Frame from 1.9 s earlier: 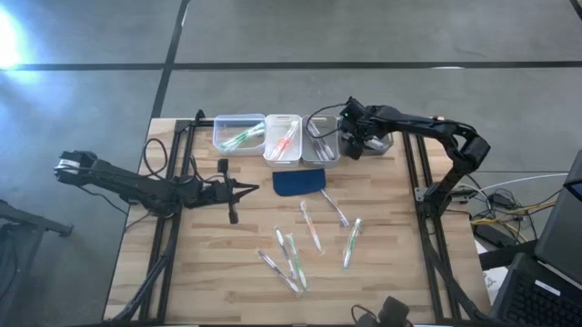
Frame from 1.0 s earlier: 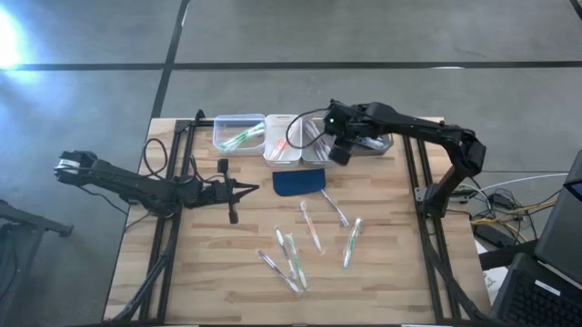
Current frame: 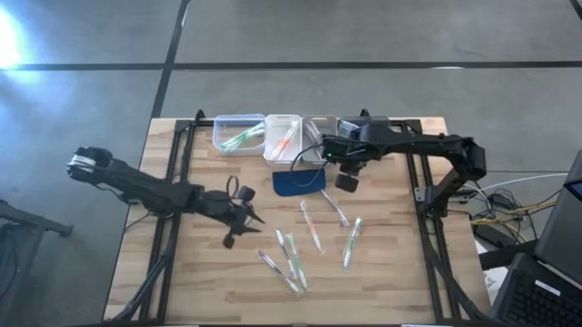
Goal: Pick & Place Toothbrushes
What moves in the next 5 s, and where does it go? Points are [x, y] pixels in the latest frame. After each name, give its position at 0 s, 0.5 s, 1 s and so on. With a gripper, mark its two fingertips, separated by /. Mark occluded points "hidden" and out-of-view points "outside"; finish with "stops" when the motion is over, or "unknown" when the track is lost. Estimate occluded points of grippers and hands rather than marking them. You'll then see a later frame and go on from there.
wrapped dark gray toothbrush: [278, 272] [278, 272] [278, 272] [278, 272] [277, 276] [274, 269] [270, 255] [258, 214] [255, 192] [263, 186] [282, 189]
robot's left gripper: [265, 223]/[262, 230] [267, 243]/[261, 252] [270, 256]/[264, 264] [269, 258]/[264, 265] [265, 264]/[263, 266] [257, 267]/[256, 269] [261, 251]/[260, 252] [255, 212]/[255, 214] [258, 189]/[258, 191] [264, 184]/[264, 186] [280, 191]/[280, 193]
robot's right gripper: [347, 167]/[349, 163] [347, 167]/[350, 161] [347, 167]/[350, 160] [348, 166]/[349, 161] [348, 165]/[349, 163] [348, 165]/[349, 163] [347, 172]/[348, 167] [330, 183]/[330, 181] [302, 191]/[302, 187] [301, 195]/[301, 188] [300, 197]/[300, 185]

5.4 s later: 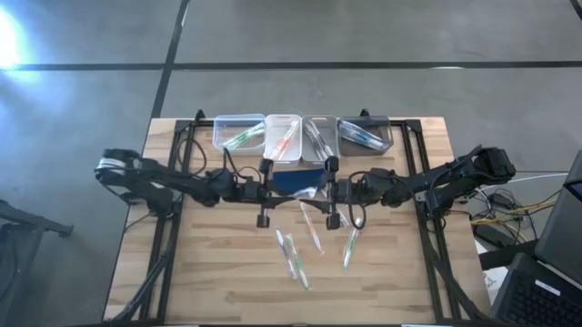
wrapped dark gray toothbrush: [299, 193] [306, 193] [309, 192] [319, 170] [323, 137] [319, 118] [316, 121] [314, 126] [313, 131] stops
robot's left gripper: [296, 194]/[296, 196] [302, 194]/[302, 196] [303, 192]/[302, 199] [295, 192]/[293, 207] [276, 184]/[276, 198] stops
robot's right gripper: [300, 198]/[300, 184] [300, 195]/[300, 187] [300, 192]/[300, 190] [309, 176]/[310, 174] [324, 139]/[325, 138] [323, 126]/[323, 126] [324, 128]/[324, 128] [322, 135]/[323, 134] [321, 140]/[322, 140] stops

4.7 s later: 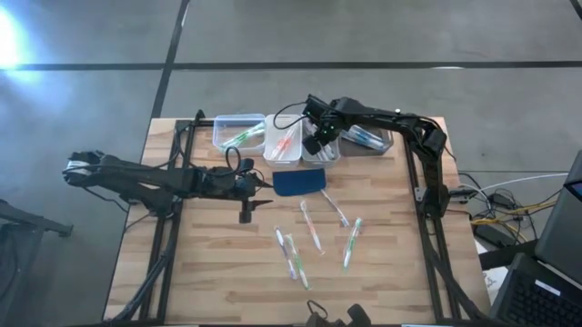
robot's right gripper: [322, 141]/[322, 141] [323, 144]/[324, 143] [324, 146]/[325, 145] [321, 146]/[325, 143] [317, 144]/[325, 139] [315, 139]/[323, 133] [316, 159]/[320, 153] [314, 193]/[316, 189] [306, 204]/[309, 200] [307, 215]/[313, 209] [305, 219]/[313, 211]

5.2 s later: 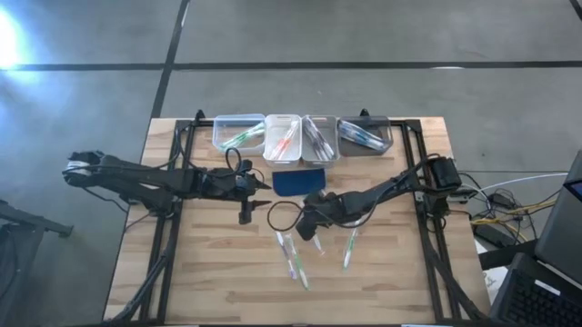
wrapped orange toothbrush: [311, 226] [311, 226] [319, 222] [321, 221] [321, 213] [318, 206] [315, 209] [311, 213] stops
robot's left gripper: [271, 188]/[272, 201] [271, 188]/[272, 201] [271, 188]/[272, 201] [271, 188]/[272, 201] [270, 188]/[271, 201] [280, 190]/[280, 203] [293, 205]/[289, 219] [298, 197]/[294, 212] [308, 204]/[303, 219] [312, 203]/[308, 217] [311, 209]/[309, 213]
robot's right gripper: [302, 221]/[311, 213] [305, 218]/[310, 213] [310, 215]/[310, 215] [309, 214]/[309, 214] [312, 205]/[312, 204] [309, 201]/[309, 201] [298, 204]/[298, 204] stops

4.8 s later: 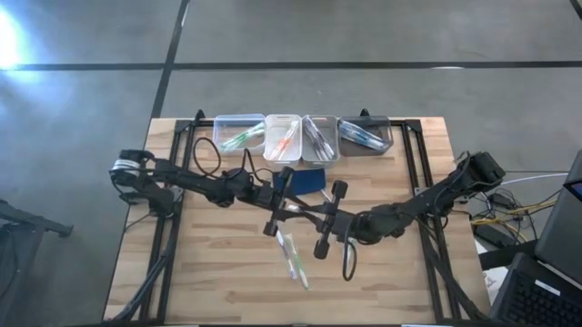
wrapped orange toothbrush: [309, 213] [304, 211] [298, 208] [296, 191] [289, 161] [285, 133] [288, 122] [288, 118] [286, 118] [286, 121] [287, 125]
robot's left gripper: [311, 207]/[309, 215] [310, 209]/[309, 213] [311, 210]/[310, 213] [307, 197]/[307, 199] [290, 165]/[291, 167] [279, 137]/[280, 139] [281, 128]/[283, 130] [287, 122]/[288, 124] [280, 125]/[281, 126] [282, 130]/[283, 131] [280, 132]/[282, 133]
robot's right gripper: [297, 208]/[297, 207] [297, 207]/[297, 207] [307, 203]/[310, 197] [340, 197]/[346, 187] [355, 184]/[361, 177] [367, 162]/[371, 159] [378, 151]/[380, 150] [372, 161]/[375, 159] stops

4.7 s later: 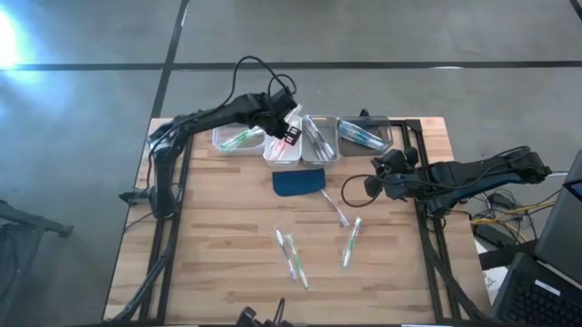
wrapped orange toothbrush: [286, 123] [287, 127] [288, 131] [288, 134] stops
robot's left gripper: [281, 130]/[283, 131] [280, 133]/[281, 134] [280, 139]/[281, 139] [280, 143]/[281, 144] [281, 141]/[285, 144] [280, 137]/[287, 143] [276, 135]/[283, 140] [284, 139]/[290, 145] [285, 143]/[291, 152] [289, 173]/[294, 184] [285, 191]/[288, 202]

